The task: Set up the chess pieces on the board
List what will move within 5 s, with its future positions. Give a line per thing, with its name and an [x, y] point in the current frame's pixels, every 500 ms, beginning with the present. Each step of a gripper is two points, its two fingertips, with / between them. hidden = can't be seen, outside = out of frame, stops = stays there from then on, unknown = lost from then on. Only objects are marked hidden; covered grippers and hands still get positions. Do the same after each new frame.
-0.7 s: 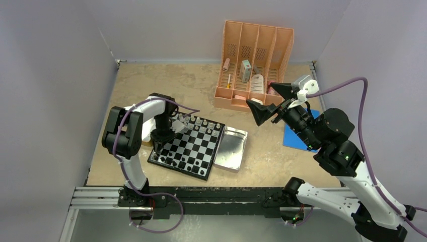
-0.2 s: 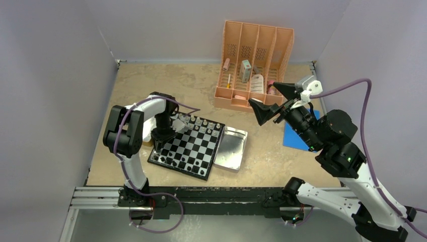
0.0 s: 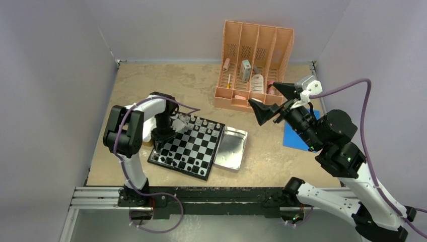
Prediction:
robot's left gripper: [157, 151]/[158, 152] [157, 151]/[159, 152] [158, 151]/[159, 152] [158, 151]/[159, 152] [158, 152]/[159, 153] [157, 151]/[158, 152] [157, 149]/[159, 151] [161, 135]/[163, 137] [159, 146]/[160, 146] [161, 146]/[162, 146] [161, 149]/[161, 149]

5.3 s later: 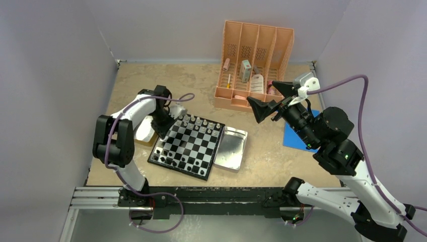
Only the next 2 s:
robot's left gripper: [163, 138]/[164, 139] [166, 99]/[176, 106] [163, 121]/[175, 125] [161, 143]/[174, 144] [164, 142]/[176, 143]
robot's right gripper: [248, 95]/[271, 80] [237, 103]/[257, 94] [227, 124]/[244, 123] [237, 132]/[254, 131] [238, 131]/[255, 129]

